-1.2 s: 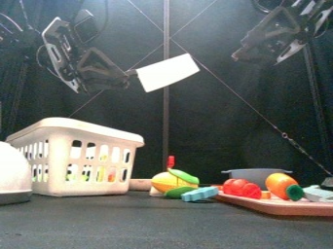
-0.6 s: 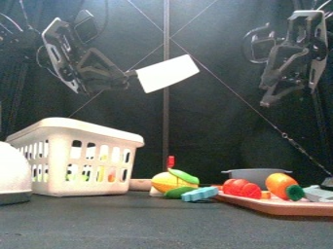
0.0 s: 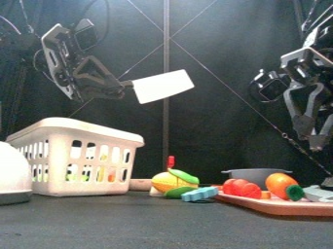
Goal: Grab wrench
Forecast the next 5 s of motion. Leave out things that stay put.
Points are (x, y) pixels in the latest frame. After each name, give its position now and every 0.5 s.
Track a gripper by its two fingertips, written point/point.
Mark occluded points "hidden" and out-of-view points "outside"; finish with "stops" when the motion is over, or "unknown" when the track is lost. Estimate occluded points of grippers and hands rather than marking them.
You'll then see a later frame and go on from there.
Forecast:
white toy cleaver: (156, 88) (155, 85) (154, 81) (150, 75) (144, 70) (144, 69) (144, 69) (144, 69) (144, 69) (144, 70) (141, 74)
gray toy wrench: (324, 194) (324, 194) (324, 194) (324, 194) (324, 194) (323, 194) (321, 194) (319, 194) (315, 181) (306, 160) (291, 139)
pink tray: (289, 202) (289, 202) (289, 202) (289, 202) (289, 202) (288, 202) (282, 202) (277, 202) (273, 203) stops
orange toy carrot: (284, 187) (284, 187) (284, 187) (284, 187) (284, 187) (283, 187) (282, 186) (281, 186) (270, 186) (266, 186) (266, 187)
red toy food: (242, 189) (242, 189) (242, 189) (242, 189) (242, 189) (246, 189) (264, 189) (282, 190) (291, 192) (316, 193) (324, 194)
toy corn cob: (175, 184) (175, 184) (175, 184) (175, 184) (175, 184) (174, 184) (169, 184) (163, 185) stops
blue toy gear: (200, 194) (200, 194) (200, 194) (200, 194) (200, 194) (198, 194) (189, 196) (181, 198) (176, 198) (173, 198) (173, 198)
orange toy gear: (255, 194) (255, 194) (255, 194) (255, 194) (255, 194) (254, 194) (250, 195) (246, 195) (237, 195) stops
small white toy: (160, 190) (160, 190) (160, 190) (160, 190) (160, 190) (162, 190) (173, 190) (183, 189) stops
left gripper: (124, 94)/(124, 87) (123, 91)/(123, 84) (122, 87)/(122, 81) (119, 82)/(118, 76) (113, 77)/(112, 71) (112, 77)/(112, 71) (112, 77)/(112, 71) (112, 77)/(112, 71) (112, 77)/(112, 71) (112, 77)/(112, 71) (110, 81)/(109, 75)
right gripper: (302, 138)/(314, 151) (305, 150)/(319, 158) (307, 161)/(323, 164) (303, 163)/(321, 166) (309, 180)/(329, 184) (309, 191)/(329, 192) (308, 197)/(324, 194) (308, 202)/(318, 195) (314, 190)/(318, 185) (304, 169)/(309, 167) (287, 148)/(292, 150)

